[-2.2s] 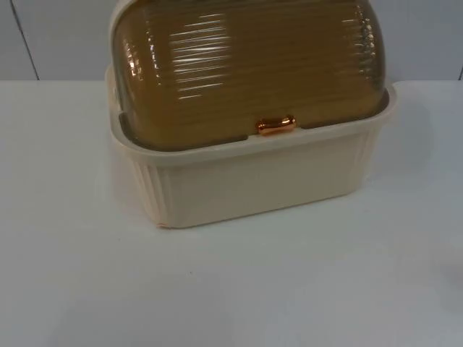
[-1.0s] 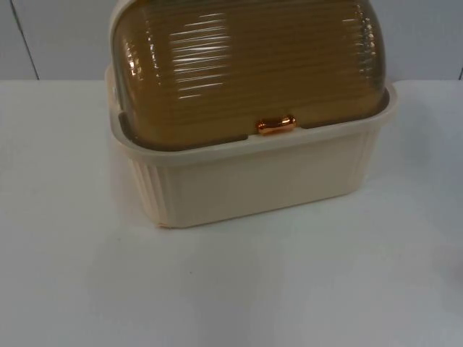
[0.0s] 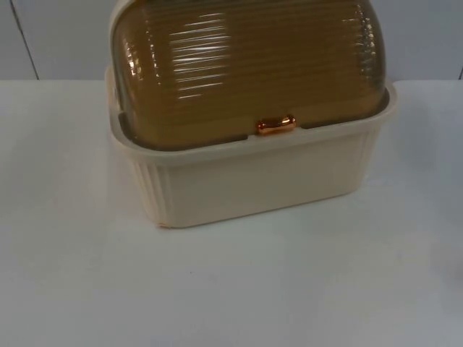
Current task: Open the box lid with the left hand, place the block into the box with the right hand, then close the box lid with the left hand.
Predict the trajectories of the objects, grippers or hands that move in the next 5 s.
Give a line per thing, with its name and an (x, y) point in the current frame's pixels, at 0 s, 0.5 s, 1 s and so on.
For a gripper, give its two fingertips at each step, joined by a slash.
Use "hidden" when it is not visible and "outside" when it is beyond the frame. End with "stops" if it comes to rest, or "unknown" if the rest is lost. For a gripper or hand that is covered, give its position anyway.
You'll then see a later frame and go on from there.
left gripper: outside (249, 48)/(208, 0) (291, 121)/(284, 0) (355, 99)/(335, 0) (333, 139)/(317, 20) (300, 128)/(285, 14) (288, 119)/(281, 58) (281, 114)/(279, 97) (276, 117)/(274, 107) (279, 133)/(276, 124) (275, 130)/(273, 121)

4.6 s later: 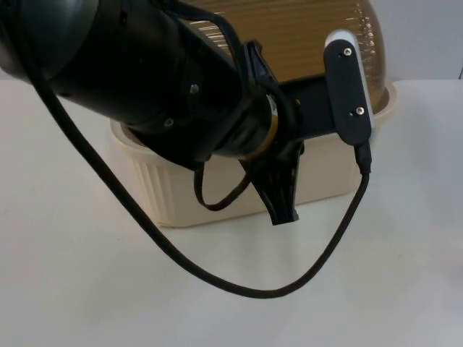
translucent brown box lid: (248, 68) (248, 67) (248, 60) (247, 48) (245, 30) (244, 15) (244, 13) (244, 15) stops
left gripper: (279, 133)/(276, 124) (274, 129)/(272, 121) (269, 119)/(268, 111) (265, 95)/(265, 87) (248, 54)/(247, 45) (233, 17)/(232, 9) (229, 2)/(227, 0) outside outside outside outside

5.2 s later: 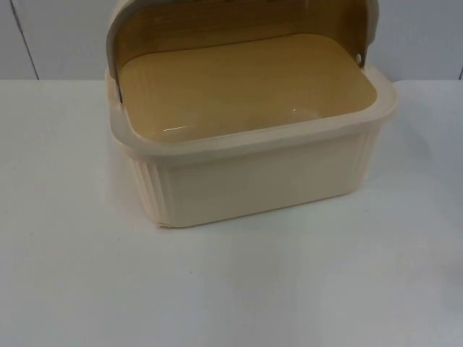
right gripper: outside outside outside outside outside outside (458, 222)/(462, 226) (450, 241)/(462, 247) outside outside outside

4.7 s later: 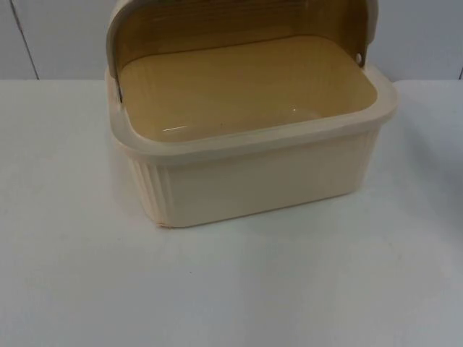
red block: hidden hidden hidden hidden hidden hidden hidden (380, 26) (329, 55) (311, 51) (299, 89)
right gripper: outside outside outside outside outside outside outside (362, 41)/(366, 14) (313, 73)/(317, 45) (296, 69)/(300, 42) (277, 77)/(287, 56)

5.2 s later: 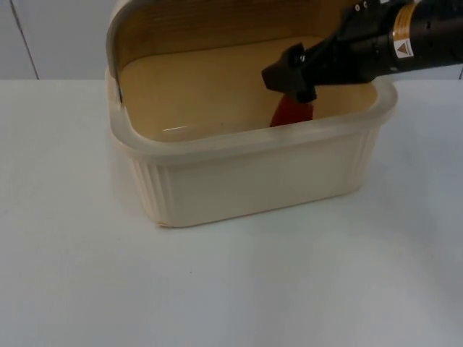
right gripper: (265, 80)/(279, 62) (287, 33)/(297, 17) (300, 24)/(309, 9) (366, 26)/(374, 10) (390, 79)/(397, 62) outside outside outside outside outside outside

